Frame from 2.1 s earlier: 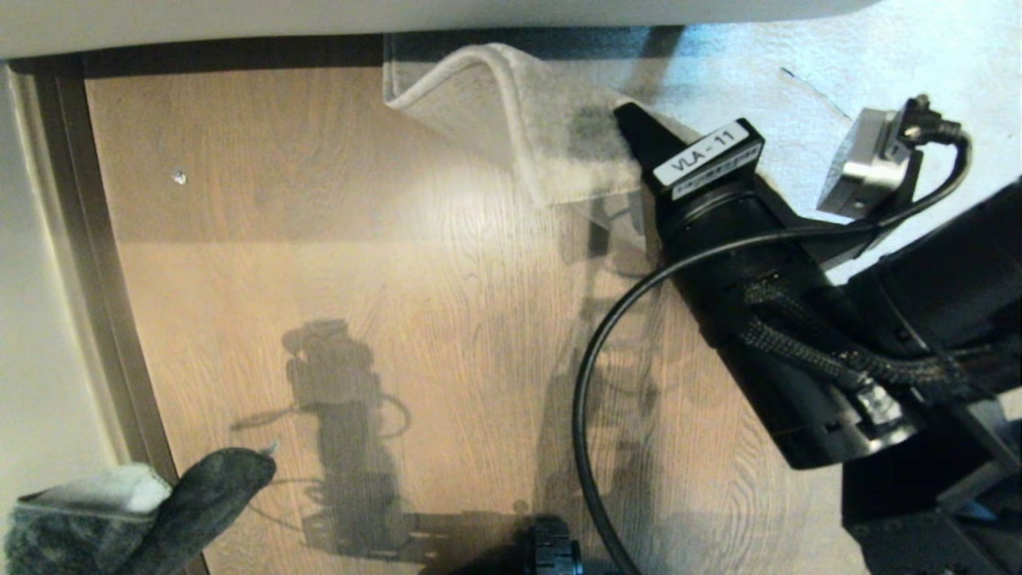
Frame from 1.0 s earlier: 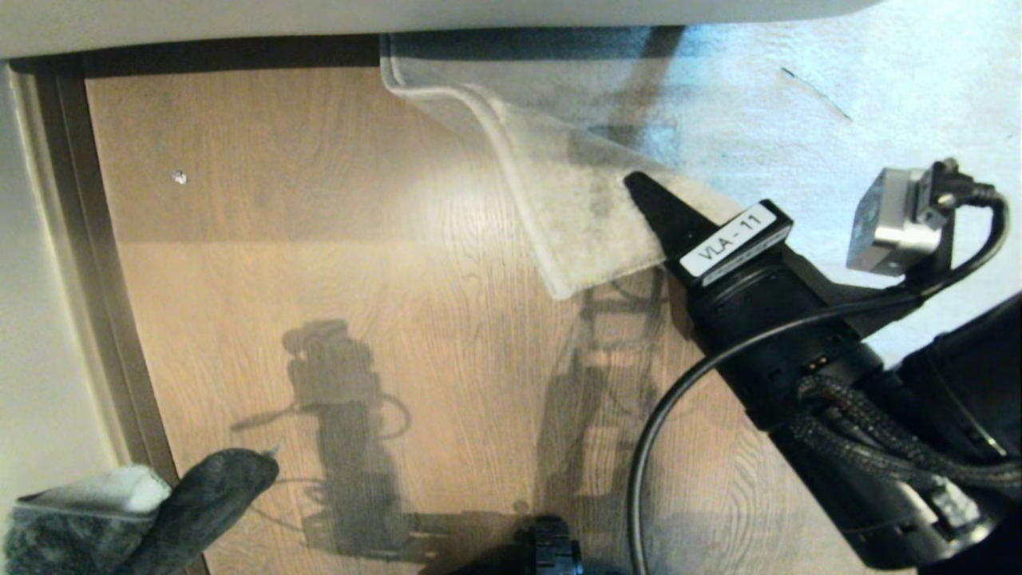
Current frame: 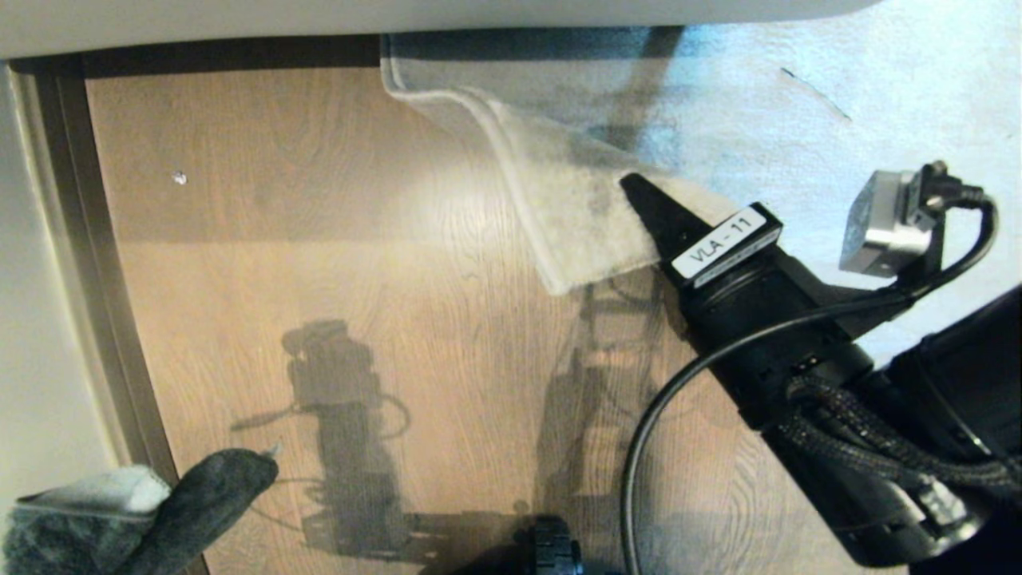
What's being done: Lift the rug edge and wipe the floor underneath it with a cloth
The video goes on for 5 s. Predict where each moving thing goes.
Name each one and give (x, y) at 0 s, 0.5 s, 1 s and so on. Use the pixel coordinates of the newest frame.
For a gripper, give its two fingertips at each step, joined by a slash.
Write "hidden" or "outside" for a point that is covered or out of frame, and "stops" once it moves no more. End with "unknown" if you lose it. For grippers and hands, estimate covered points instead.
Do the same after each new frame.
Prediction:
light grey rug: (736, 187) (728, 191) (721, 195) stops
robot's right gripper: (605, 185)/(610, 198) (589, 177)/(605, 229) (559, 248)/(585, 302) (541, 308)/(576, 357) (529, 348)/(558, 376) (530, 413)/(532, 414) (529, 439)/(530, 439) (517, 443)/(519, 444) (499, 469)/(500, 470) (526, 464)/(528, 464) (553, 452)/(554, 452)

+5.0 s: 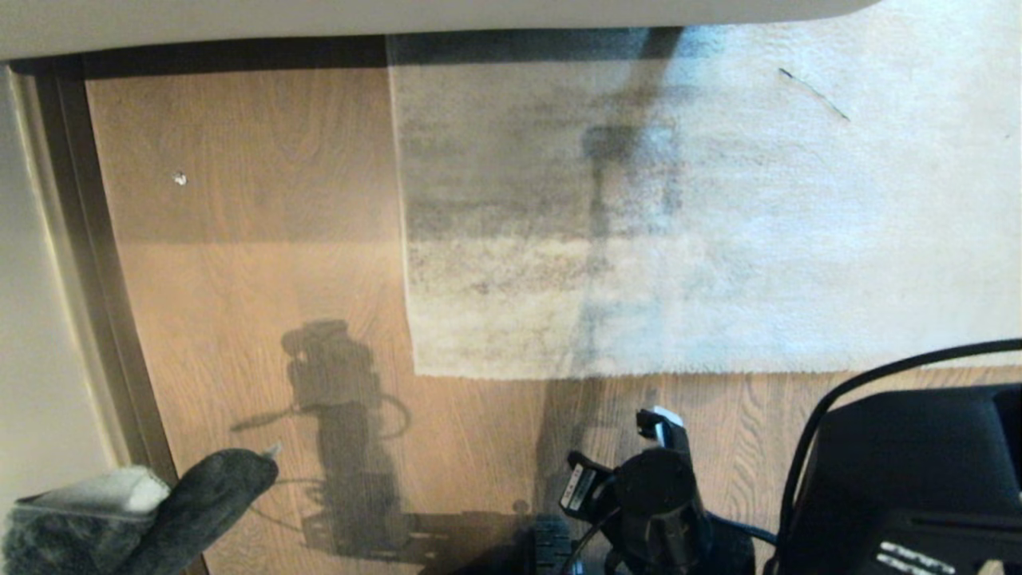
robot's right gripper: (553, 452)/(554, 452) (552, 403)/(553, 404) (543, 372)/(544, 373) (540, 352)/(541, 353) (531, 346)/(532, 346) (535, 350)/(536, 350) (543, 407)/(544, 407) (559, 390)/(560, 391) (560, 359)/(561, 360) (558, 356)/(559, 357) (573, 355)/(575, 356)

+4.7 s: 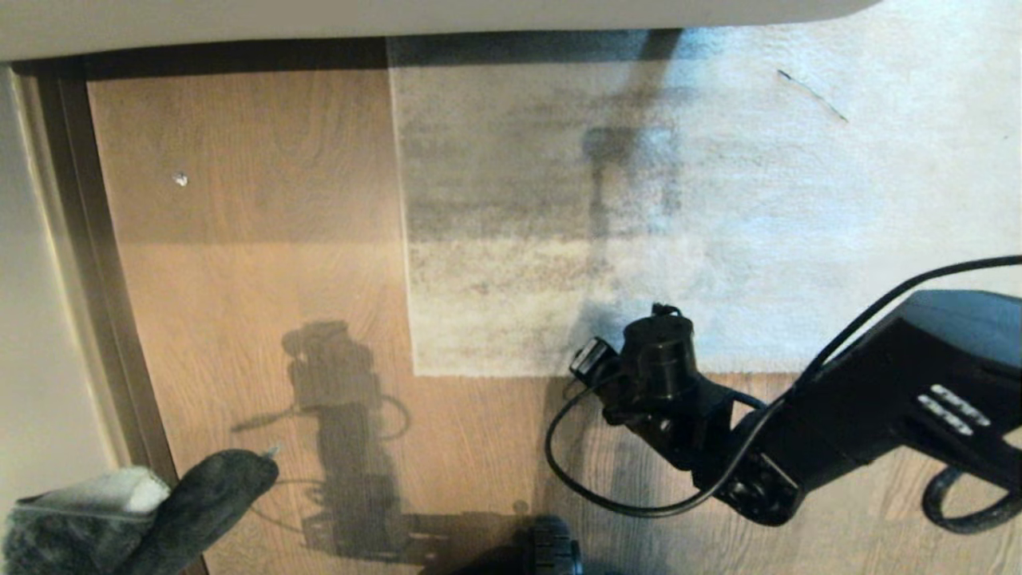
robot's right gripper: (559, 353)/(560, 354) (600, 363)/(601, 364) (702, 404)/(704, 404) (848, 423)/(850, 424) (947, 461)/(950, 462) (1009, 569)/(1012, 569) outside outside stops

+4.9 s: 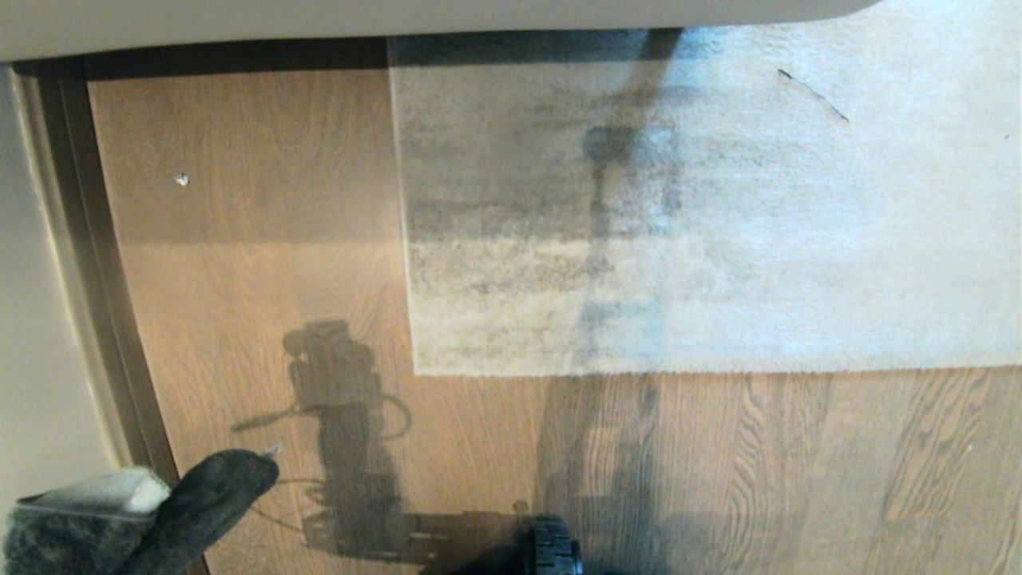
dark grey cloth: (128, 521) (128, 521) (120, 507) (124, 456) (158, 392) (195, 361) (222, 353) (229, 339) (227, 326) (225, 318) (225, 318)
robot's left gripper: outside outside outside (24, 528)/(28, 528) (74, 434)/(79, 433) (131, 404)/(134, 403) (166, 384)/(169, 383) (173, 378)/(201, 372) (155, 387)/(226, 371) (114, 393)/(210, 370) (68, 411)/(183, 384)

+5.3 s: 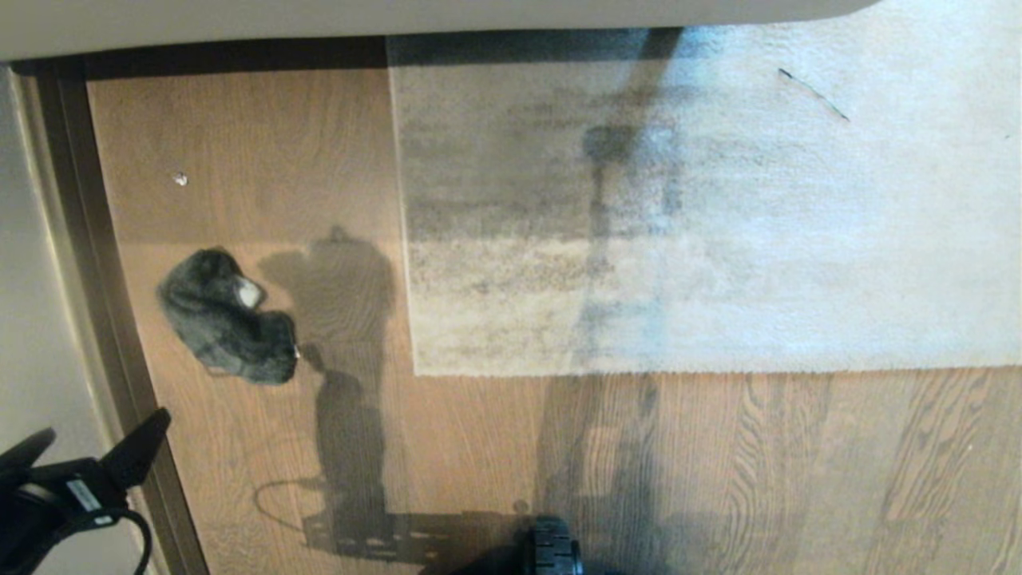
light grey rug: (715, 198) (715, 198) (715, 198) (715, 198) (715, 198) (715, 198) (715, 198) (715, 198) (715, 198) (723, 207) (735, 226)
dark grey cloth: (225, 318) (225, 318) (225, 318) (225, 318) (225, 318) (225, 318) (225, 318) (225, 318) (225, 318) (240, 325) (262, 341)
robot's left gripper: (37, 447)/(162, 417) (56, 460)/(76, 455) (44, 507)/(47, 506) outside outside outside stops

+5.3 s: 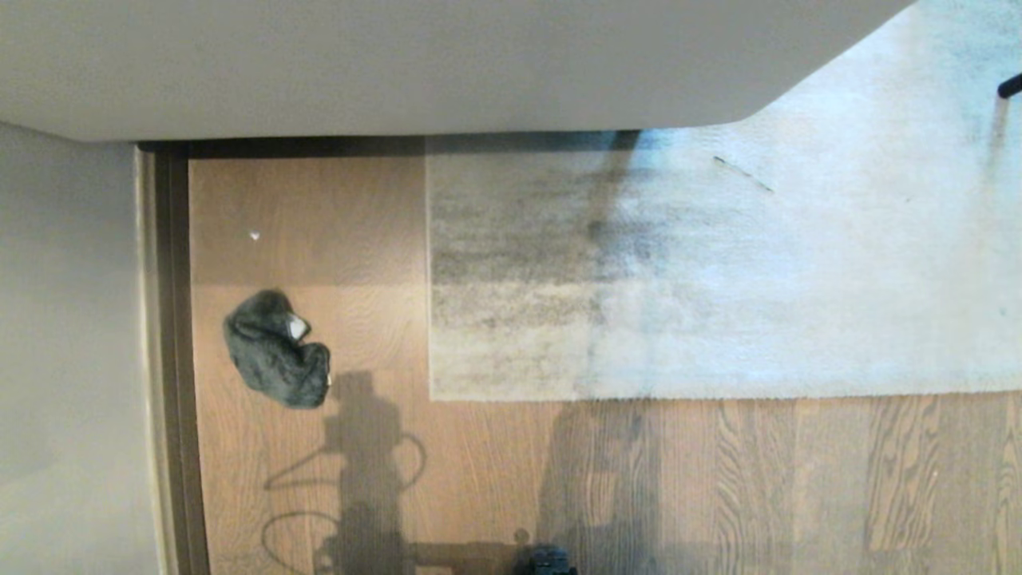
light grey rug: (741, 236) (751, 257) (757, 273) (763, 287) (765, 300) (765, 314) (762, 334) (759, 365) (755, 393) (751, 410) (748, 422)
dark grey cloth: (275, 350) (293, 369) (307, 387) (319, 405) (326, 424) (333, 444) (338, 466) (342, 487) (343, 509) (344, 524) (345, 536)

